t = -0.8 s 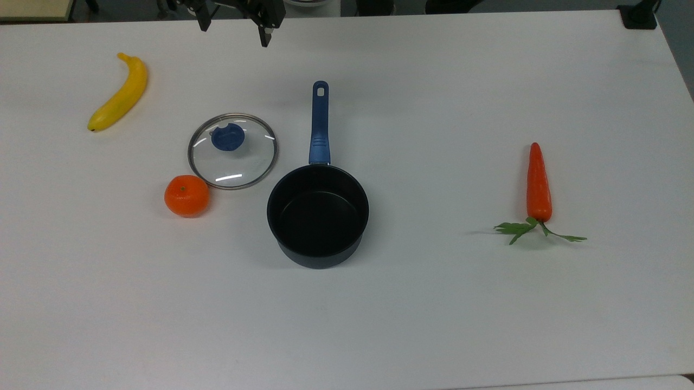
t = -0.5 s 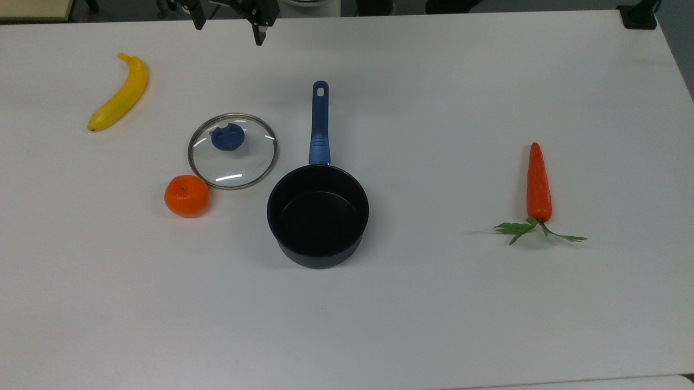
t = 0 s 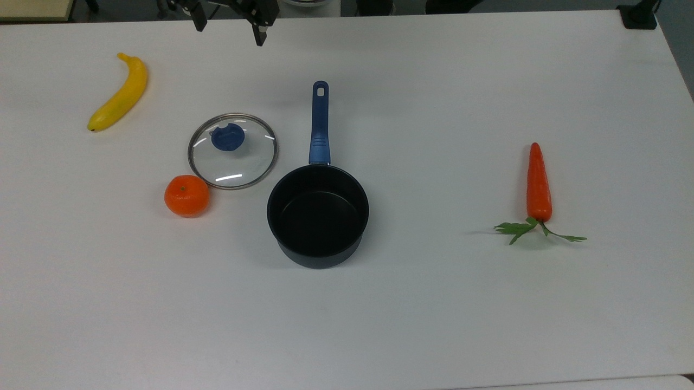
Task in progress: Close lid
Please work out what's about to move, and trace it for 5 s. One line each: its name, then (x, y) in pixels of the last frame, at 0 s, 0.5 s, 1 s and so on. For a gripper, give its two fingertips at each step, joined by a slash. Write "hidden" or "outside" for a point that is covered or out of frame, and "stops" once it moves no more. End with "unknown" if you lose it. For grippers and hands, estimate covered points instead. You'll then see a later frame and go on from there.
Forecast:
glass lid with blue knob: (233, 151) (233, 151) (233, 151) (233, 151) (233, 151) (233, 151) (233, 151) (233, 151) (232, 148) (230, 146) (220, 139)
gripper: (205, 29)/(259, 41) (188, 25)/(240, 41) (157, 55)/(204, 70) (163, 89)/(203, 107) (181, 84)/(202, 117) (211, 105)/(233, 137) (213, 114)/(234, 146) (214, 122)/(233, 153) (217, 125)/(233, 152) (218, 129)/(231, 150) (211, 124)/(223, 145)

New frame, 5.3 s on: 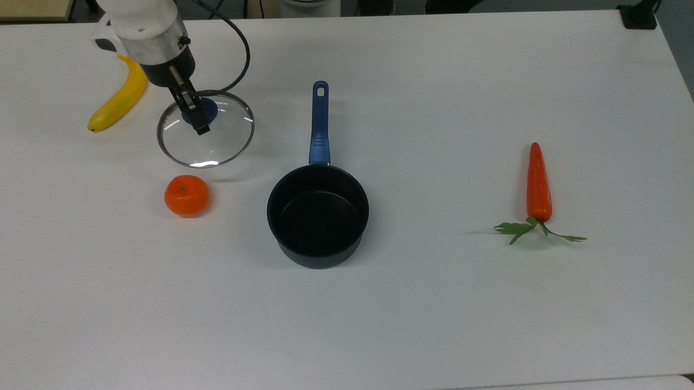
glass lid with blue knob: (206, 129) (226, 132) (281, 163) (302, 180) (315, 197) (318, 203) stops
gripper: (192, 109)/(204, 131) (209, 112)/(223, 135) (267, 144)/(283, 167) (287, 159)/(304, 183) (301, 177)/(317, 201) (304, 181)/(320, 206) (304, 185)/(319, 209) (305, 186)/(320, 210) (305, 186)/(322, 213) (301, 179)/(325, 217) (284, 134)/(327, 157)

